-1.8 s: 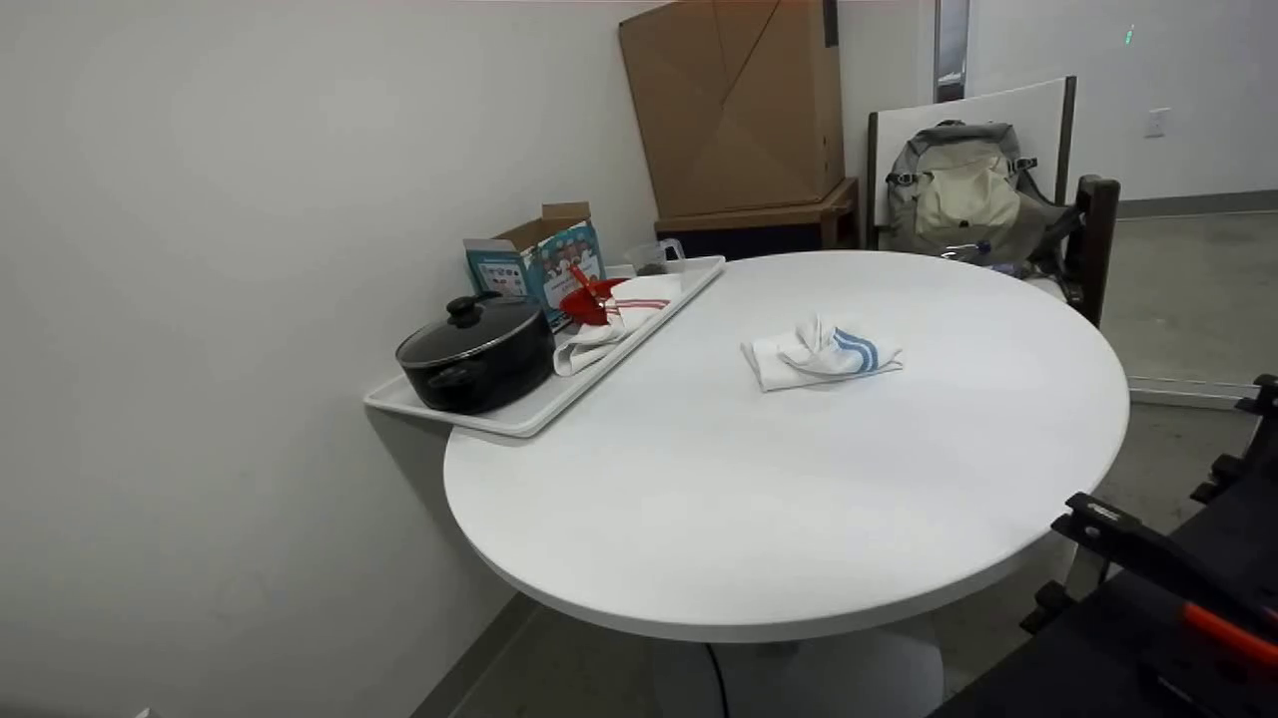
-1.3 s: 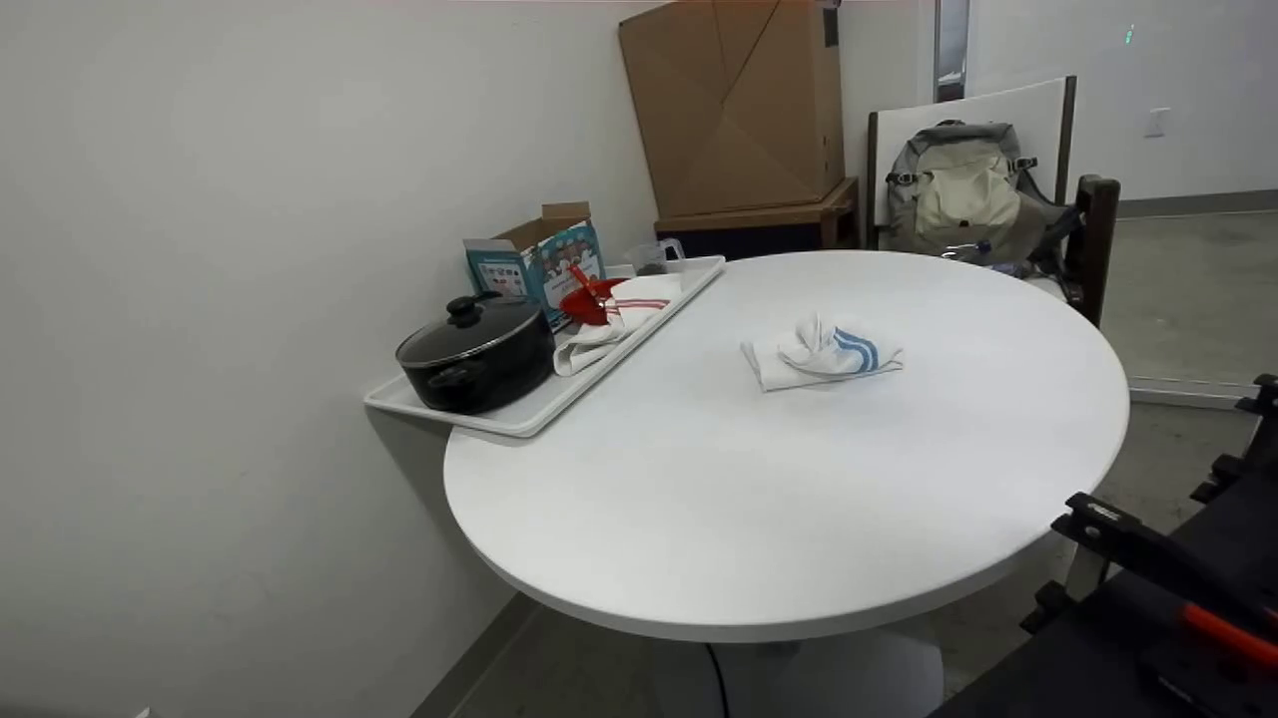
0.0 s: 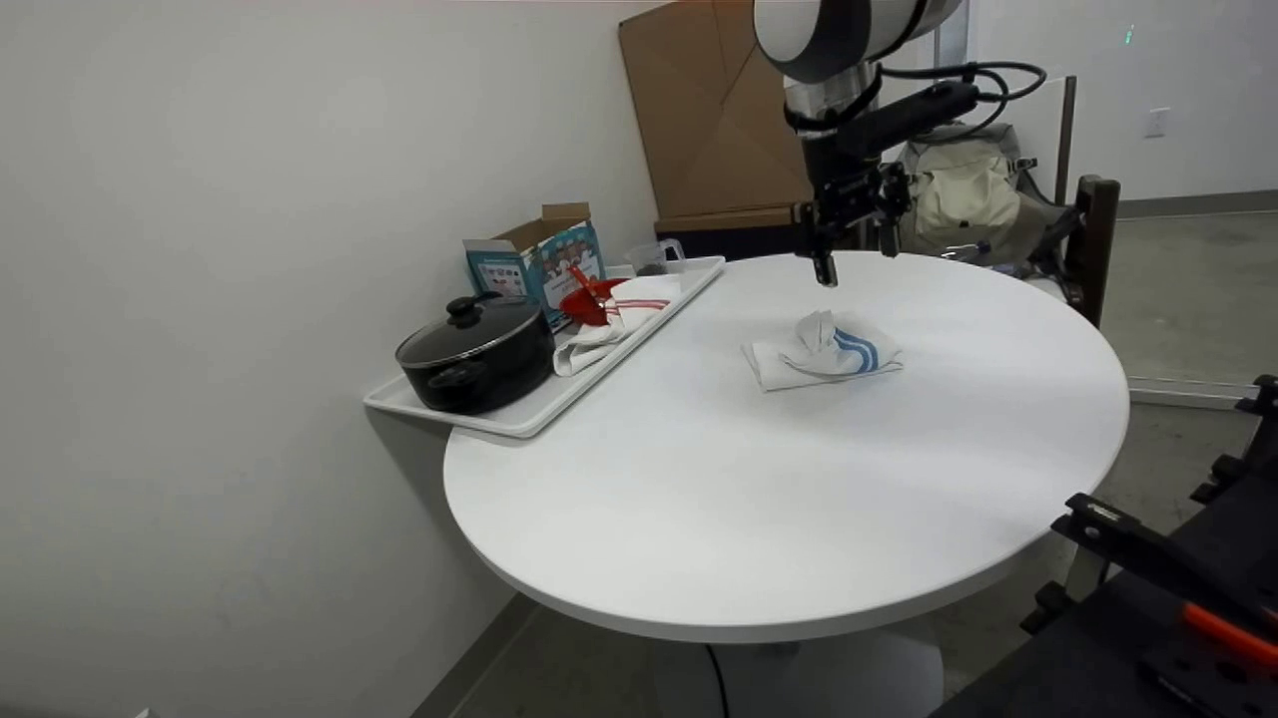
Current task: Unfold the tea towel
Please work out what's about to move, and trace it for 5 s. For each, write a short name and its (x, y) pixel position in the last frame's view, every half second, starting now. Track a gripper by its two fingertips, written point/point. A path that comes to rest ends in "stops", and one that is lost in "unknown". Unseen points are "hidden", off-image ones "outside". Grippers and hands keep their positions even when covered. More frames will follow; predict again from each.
white tea towel with blue stripes: (821, 355) (821, 355) (821, 355) (821, 356) (823, 357) (821, 353) (817, 341) (764, 309) (828, 303) (888, 302) (922, 309)
gripper: (889, 256)/(834, 285) (868, 281)/(815, 311) (863, 305)/(811, 336) (853, 323)/(801, 355) (839, 341)/(807, 362) (823, 333)/(820, 335) (804, 298)/(802, 300) (773, 214)/(770, 215) (856, 174)/(853, 175) (927, 224)/(924, 226) (963, 243)/(960, 244)

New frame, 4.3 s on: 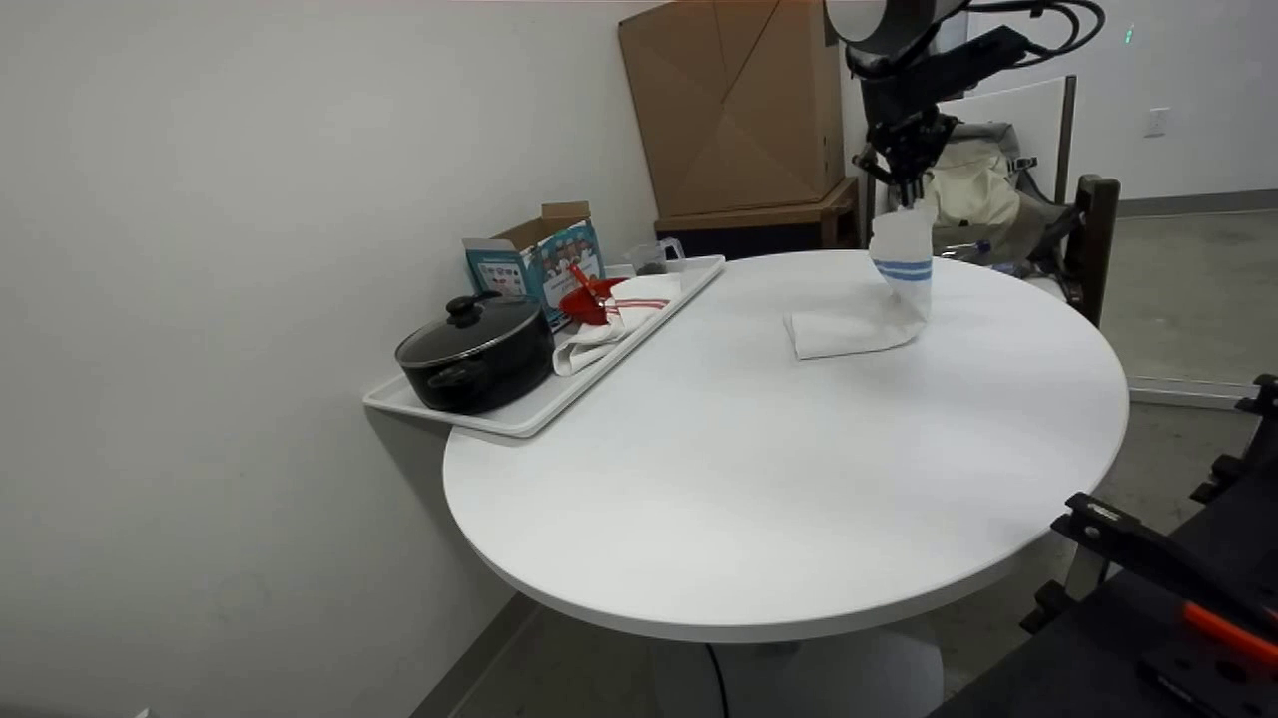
white tea towel with blue stripes: (877, 299) (910, 306) (944, 313) (962, 330) stops
gripper: (912, 204)/(909, 206) (944, 243)/(941, 244) (1012, 239)/(1008, 240) (1069, 245)/(1022, 261) (1087, 237)/(1003, 265) (1109, 190)/(1043, 226) (1098, 188)/(1048, 225) (1122, 200)/(1075, 235) (1086, 236)/(1040, 262) (1066, 275)/(1023, 299) (1068, 284)/(1026, 307)

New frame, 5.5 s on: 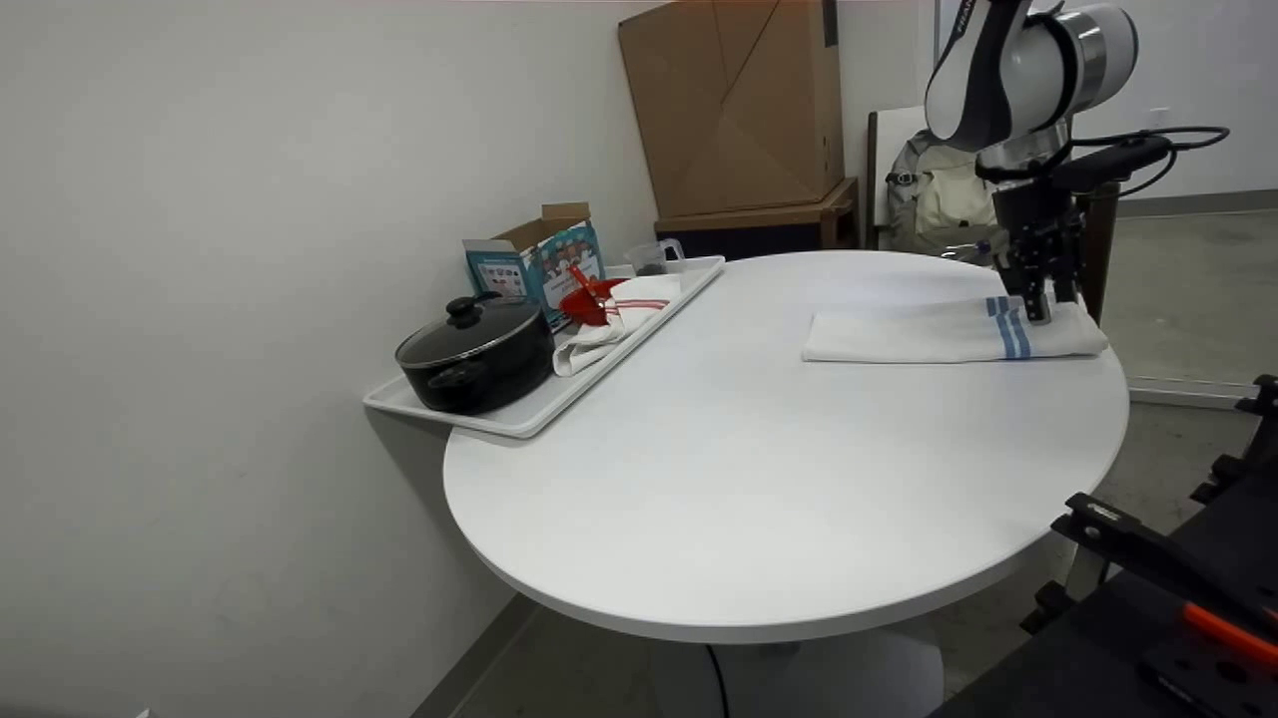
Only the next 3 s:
white tea towel with blue stripes: (961, 331) (959, 333) (931, 329) (914, 344) (907, 365) (914, 394) (921, 421)
gripper: (1072, 307)/(1045, 322) (1064, 323)/(1058, 327) (1002, 296)/(999, 297) (935, 302)/(932, 304) (925, 375)/(924, 378) (967, 408)/(972, 415) (961, 390)/(986, 415)

